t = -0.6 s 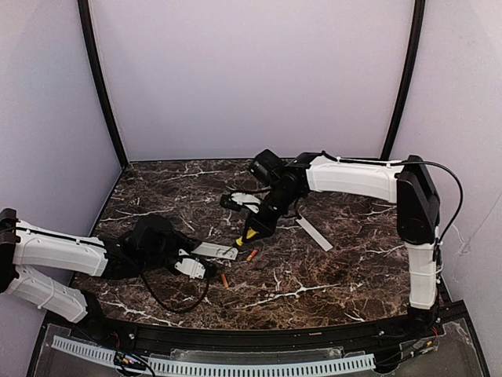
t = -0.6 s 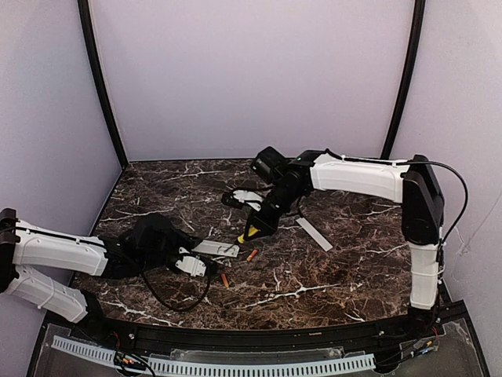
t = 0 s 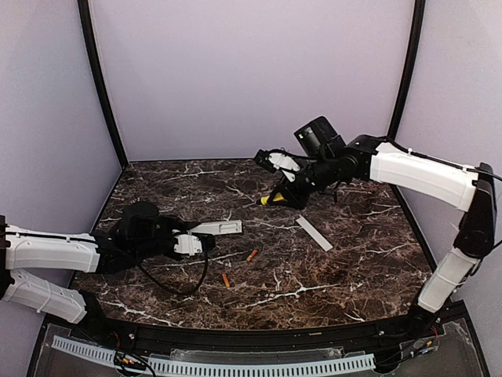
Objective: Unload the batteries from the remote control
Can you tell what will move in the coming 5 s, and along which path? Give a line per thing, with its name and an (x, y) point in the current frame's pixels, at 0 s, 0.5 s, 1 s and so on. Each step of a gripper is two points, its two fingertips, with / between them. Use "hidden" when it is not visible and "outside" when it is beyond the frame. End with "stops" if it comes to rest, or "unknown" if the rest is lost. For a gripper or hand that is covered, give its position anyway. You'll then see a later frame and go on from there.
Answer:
white remote control: (213, 228) (197, 221) (180, 213) (172, 216) (174, 229) hidden hidden (178, 239) stops
yellow-handled screwdriver: (265, 201) (272, 200) (279, 200) (283, 203) (281, 208) (277, 211) (273, 211) (274, 211) hidden hidden hidden
robot's left gripper: (199, 224)/(200, 234) (181, 187)/(188, 196) (162, 197)/(171, 200) (163, 225)/(172, 226) (167, 241)/(176, 242) (170, 243)/(180, 244) (165, 247)/(186, 248) (155, 233)/(182, 234) (142, 229)/(169, 229) (142, 231)/(169, 233) (143, 232)/(170, 233)
robot's right gripper: (269, 202)/(271, 199) (290, 193)/(293, 190) (286, 194)/(290, 191) (282, 205)/(286, 203) (279, 211)/(283, 209) (277, 215)/(281, 213) (272, 213)/(275, 212) (273, 212)/(277, 211) (268, 192)/(272, 192) (265, 201)/(269, 200) (261, 210)/(268, 208)

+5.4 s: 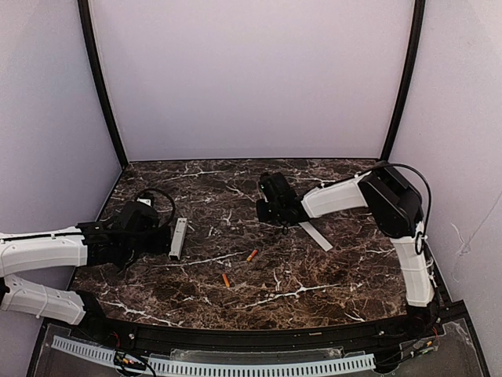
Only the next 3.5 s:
robot's left gripper: (142, 230)/(170, 233) (126, 209)/(158, 213) (101, 204)/(131, 202) (104, 207)/(132, 208) (110, 207)/(136, 207) stops
robot's right gripper: (260, 208)/(270, 206) (270, 159)/(299, 155) (336, 162)/(365, 163) (367, 196)/(396, 197) (377, 209)/(405, 210) (371, 199)/(397, 196) stops

